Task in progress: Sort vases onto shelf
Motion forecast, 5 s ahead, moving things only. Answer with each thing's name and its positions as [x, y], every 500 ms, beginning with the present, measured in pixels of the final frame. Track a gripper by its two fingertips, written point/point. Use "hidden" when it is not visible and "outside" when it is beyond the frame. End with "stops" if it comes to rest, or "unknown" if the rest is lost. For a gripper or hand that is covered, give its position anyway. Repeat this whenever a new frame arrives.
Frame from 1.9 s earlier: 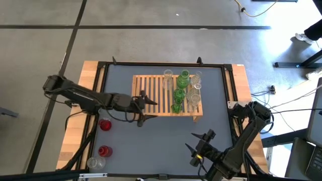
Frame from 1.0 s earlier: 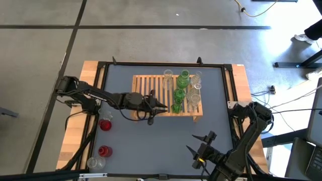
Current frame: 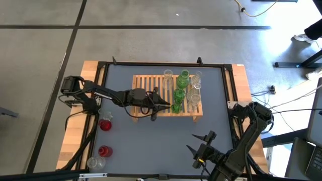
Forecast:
robot's left gripper: [170, 105]/[170, 107] [171, 104]/[171, 107] [171, 104]/[171, 107] [172, 106]/[172, 108] [174, 104]/[174, 107] [168, 104]/[168, 106] [151, 108]/[151, 111] [149, 119]/[145, 129] [146, 125]/[139, 137] [126, 117]/[125, 128] [108, 101]/[113, 111]
robot's right gripper: [187, 145]/[192, 135] [187, 145]/[192, 135] [187, 145]/[192, 135] [187, 145]/[192, 135] [187, 145]/[192, 135] [187, 145]/[192, 135] [182, 147]/[187, 137] [174, 148]/[180, 137] [173, 151]/[178, 140] [176, 160]/[181, 148] [175, 159]/[179, 147]

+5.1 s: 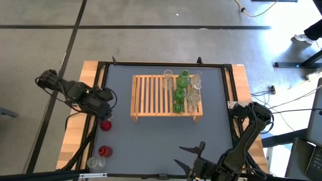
small clear glass vase: [106, 115] [106, 115] [106, 115] [106, 115] [106, 115] [106, 115] [106, 115] [106, 115] [109, 115] [116, 123] [126, 133]
robot's left gripper: [107, 101]/[112, 111] [102, 102]/[106, 112] [100, 105]/[105, 114] [103, 108]/[105, 114] [104, 108]/[106, 113] [103, 107]/[106, 114] [99, 106]/[102, 114] [101, 108]/[103, 113] [104, 107]/[106, 112] [111, 114]/[112, 119] [118, 132]/[118, 138]
robot's right gripper: [175, 159]/[179, 147] [175, 159]/[179, 147] [174, 157]/[178, 146] [171, 158]/[175, 146] [171, 158]/[175, 146] [171, 158]/[175, 146] [171, 158]/[175, 146] [171, 159]/[175, 147] [171, 158]/[175, 147] [171, 158]/[175, 147] [168, 158]/[171, 146]

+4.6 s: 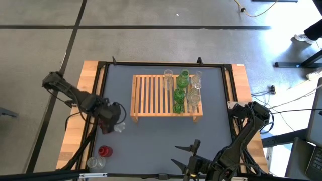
small clear glass vase: [118, 126] [128, 135] [139, 144] [150, 153] stops
robot's left gripper: [112, 117]/[113, 123] [120, 136]/[120, 142] [136, 148]/[135, 154] [146, 146]/[145, 152] [150, 147]/[149, 153] [153, 147]/[152, 153] [153, 146]/[152, 153] [153, 147]/[152, 155] [154, 146]/[152, 156] [150, 147]/[147, 157] [143, 147]/[140, 157]
robot's right gripper: [171, 158]/[175, 147] [166, 158]/[169, 147] [159, 155]/[159, 155] [154, 156]/[155, 155] stops

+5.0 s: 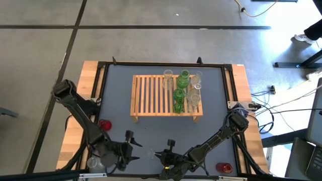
small clear glass vase: [150, 153] [150, 153] [150, 153] [150, 153] [150, 153] [150, 154] [152, 149] [157, 135] [163, 120] [168, 98] [168, 96]
robot's left gripper: [143, 147]/[140, 157] [141, 146]/[139, 157] [142, 144]/[141, 153] [145, 144]/[144, 154] [149, 148]/[147, 157] [152, 151]/[151, 158] [152, 153]/[151, 158] [162, 149]/[161, 155] [169, 113]/[170, 118] [172, 92]/[173, 97] [172, 90]/[173, 95]
robot's right gripper: [155, 154]/[155, 153] [155, 153]/[155, 152] [155, 153]/[155, 152] [155, 153]/[155, 152] [155, 153]/[155, 152] [155, 153]/[155, 152] [159, 158]/[160, 157] [172, 161]/[172, 160] [178, 151]/[178, 150] [176, 153]/[176, 152] [175, 156]/[175, 155]

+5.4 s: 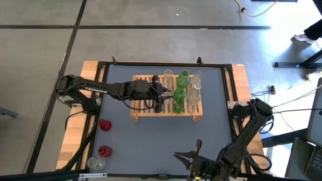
robot's left gripper: [172, 90]/[173, 95] [172, 88]/[172, 93] [171, 87]/[173, 94] [168, 84]/[170, 93] [146, 98]/[146, 107] [139, 119]/[137, 129] [143, 131]/[141, 140] [148, 136]/[145, 147] [133, 152]/[130, 163] [98, 158]/[100, 170] [86, 157]/[88, 168]
robot's right gripper: [174, 155]/[175, 154] [174, 154]/[174, 153] [174, 154]/[174, 153] [172, 154]/[173, 152] [172, 154]/[173, 153] [172, 157]/[172, 156] [169, 157]/[169, 156] [168, 159]/[168, 158] [168, 161]/[168, 160] [167, 162]/[167, 161] [166, 163]/[166, 162]

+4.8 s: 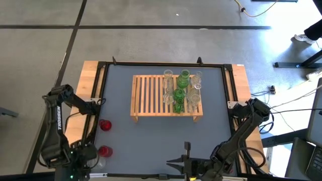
wide-mouthed clear glass vase: [97, 163] [97, 163] [97, 163] [97, 163] [97, 163] [97, 163] [97, 163] [97, 163] [96, 166] [103, 169] [125, 159]
robot's left gripper: [88, 159]/[90, 171] [86, 152]/[89, 164] [88, 153]/[91, 168] [91, 156]/[94, 170] [91, 155]/[93, 170] [93, 156]/[96, 170] [93, 158]/[95, 168] [94, 159]/[95, 167] [92, 164]/[93, 173] [98, 168]/[98, 177] [121, 154]/[121, 163]

